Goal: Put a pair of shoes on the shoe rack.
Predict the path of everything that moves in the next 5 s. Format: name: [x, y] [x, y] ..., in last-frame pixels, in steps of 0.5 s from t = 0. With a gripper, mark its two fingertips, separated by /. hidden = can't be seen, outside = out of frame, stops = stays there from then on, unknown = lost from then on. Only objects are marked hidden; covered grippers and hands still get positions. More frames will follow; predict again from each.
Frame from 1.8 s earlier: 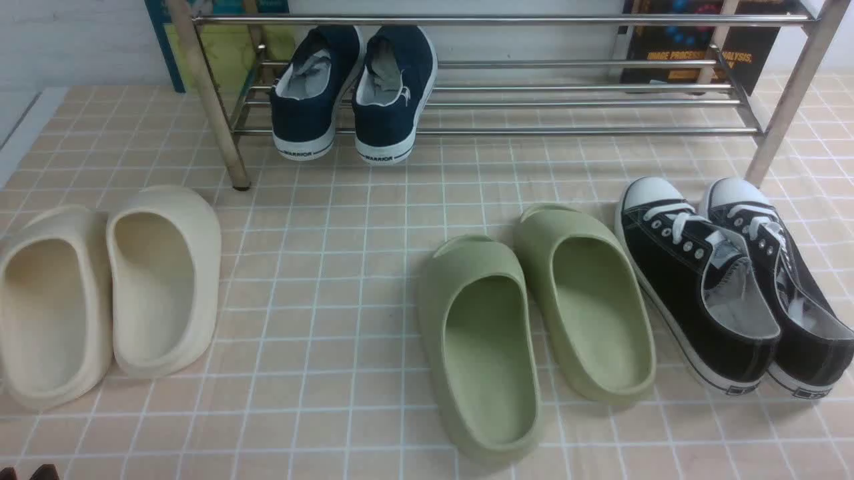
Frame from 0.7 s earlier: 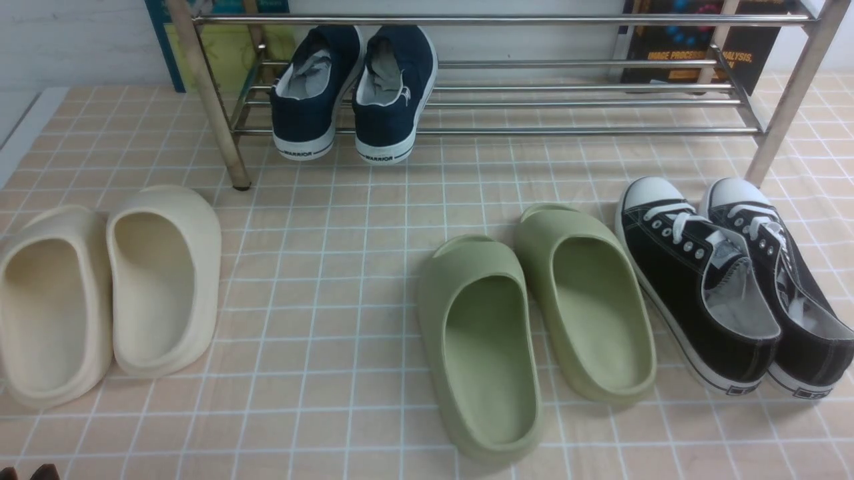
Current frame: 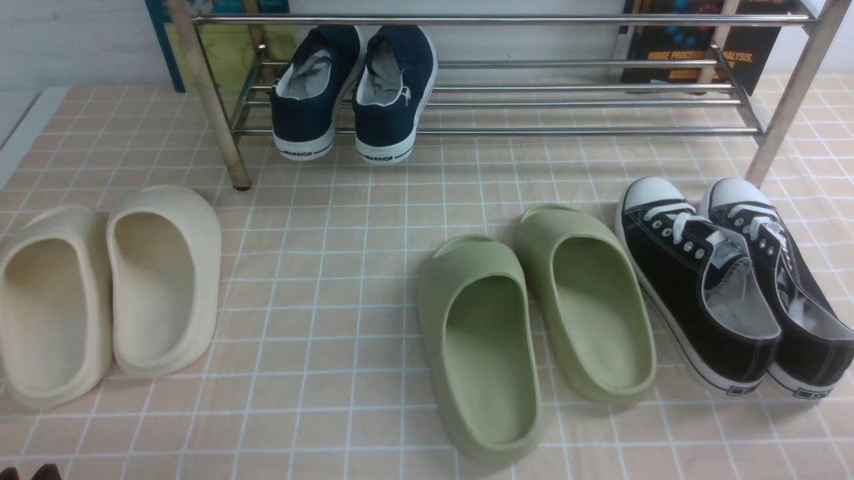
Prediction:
black canvas sneaker: [698, 284] [698, 284] [698, 284] [698, 284] [698, 284] [698, 284] [698, 281] [666, 175] [629, 103] [616, 82] [618, 87]
robot's right gripper: outside outside outside outside [808, 332]/[810, 331] [701, 331]/[748, 307] [697, 343]/[701, 341] [678, 203]/[680, 203] [615, 161]/[617, 160] [608, 126]/[611, 125] [624, 83]/[658, 71]

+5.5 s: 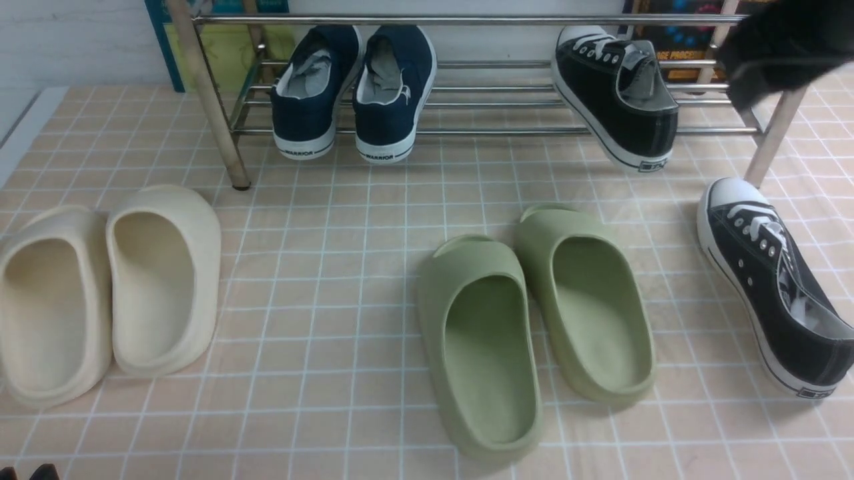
black canvas sneaker: [777, 287] [777, 287] [780, 268] [788, 222] [779, 199] [771, 174] [753, 137] [727, 112] [705, 95] [693, 93] [686, 99]
robot's right gripper: [724, 93]/[774, 75] [778, 333]/[829, 321] [764, 366]/[802, 356] [779, 292]/[782, 291] [743, 245]/[746, 244] [761, 229]/[765, 228] [738, 197]/[741, 196] [703, 184]/[706, 183] [690, 155]/[693, 154] [686, 147]/[689, 146] [674, 128]/[713, 108]

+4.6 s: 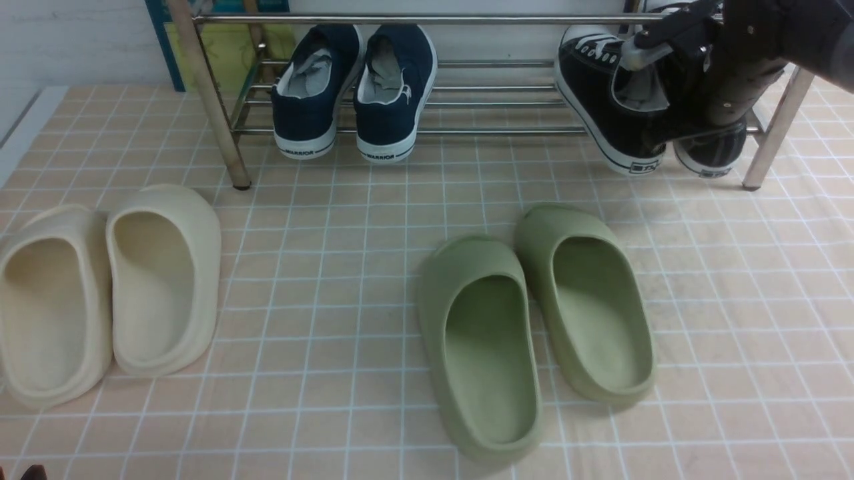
robot's right gripper: [681, 143]/[686, 140] [689, 119]/[732, 97] [816, 26]/[820, 25] outside outside outside outside outside outside stops

